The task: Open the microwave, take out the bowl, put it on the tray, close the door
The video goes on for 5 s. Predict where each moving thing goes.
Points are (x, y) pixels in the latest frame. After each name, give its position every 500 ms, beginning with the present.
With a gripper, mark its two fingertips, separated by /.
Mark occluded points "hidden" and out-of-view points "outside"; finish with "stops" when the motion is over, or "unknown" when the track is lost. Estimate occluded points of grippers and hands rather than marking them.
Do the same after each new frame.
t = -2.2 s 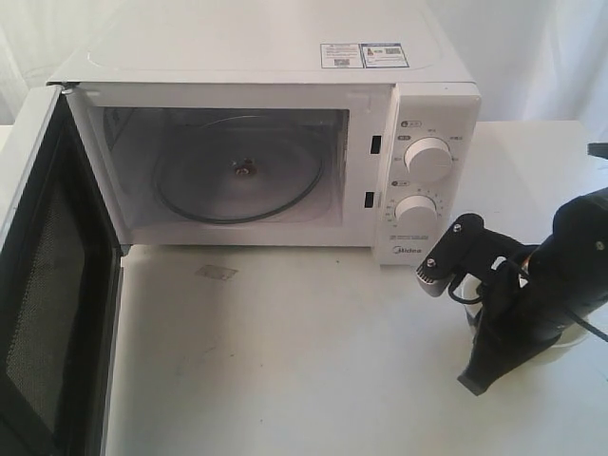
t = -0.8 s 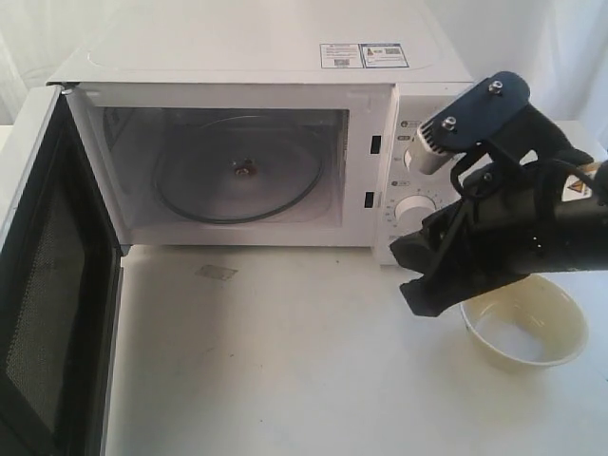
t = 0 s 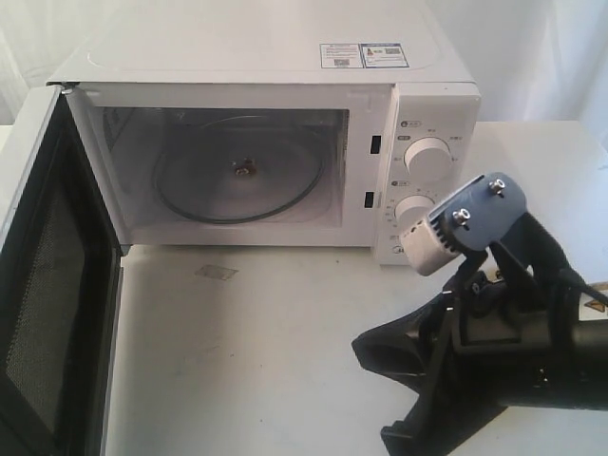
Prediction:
white microwave door: (51, 290) (51, 290) (51, 290) (51, 290) (60, 291) (134, 265) (215, 216) (235, 185) (233, 188) (232, 186) (228, 181)
robot's left gripper: outside outside outside outside outside (0, 247)/(4, 249) (103, 147)/(107, 149) (96, 117)/(100, 118) (42, 148)/(47, 150) outside outside
robot's right gripper: (362, 353)/(362, 352) (375, 358)/(375, 357) (375, 355)/(375, 354) (375, 350)/(375, 350) (375, 349)/(375, 349) (376, 339)/(376, 338) (377, 322)/(377, 322) (398, 225)/(398, 225) (311, 172)/(311, 172) (287, 143)/(287, 143) (304, 117)/(304, 117)

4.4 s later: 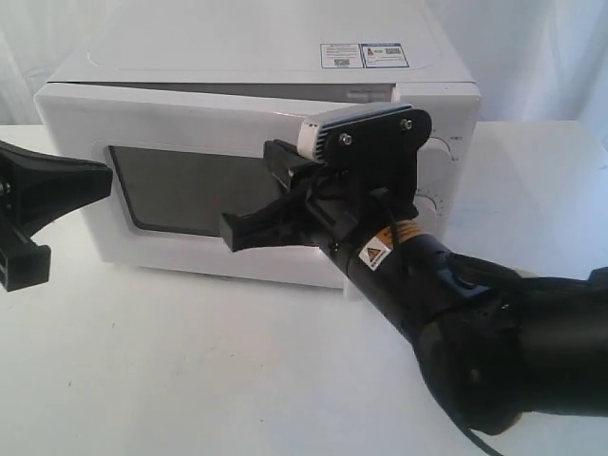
white microwave door: (233, 187) (229, 182) (226, 177) stops
robot's left gripper: outside/(1, 184) outside outside/(0, 183) outside/(2, 184) outside outside outside outside outside stops
robot's right gripper: (271, 153)/(271, 153) (301, 125)/(301, 125) (298, 123)/(298, 123) (305, 121)/(305, 121) (311, 126)/(312, 126) (281, 154)/(281, 154) (321, 153)/(322, 153) stops

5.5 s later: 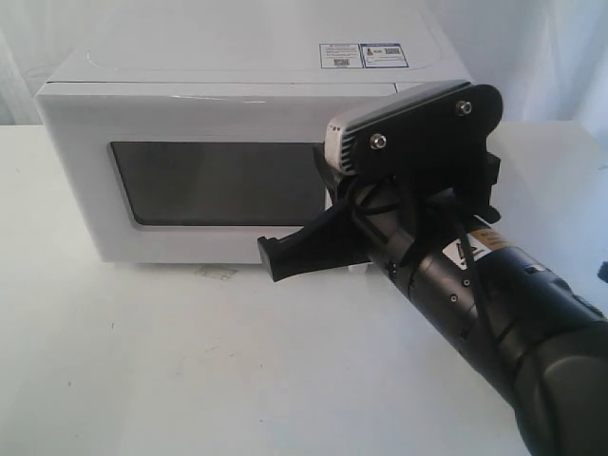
robot's right gripper: (321, 153)/(321, 153) (321, 153)/(321, 153) (345, 119)/(345, 119) (401, 106)/(401, 106) (606, 127)/(606, 127) outside outside outside outside outside outside

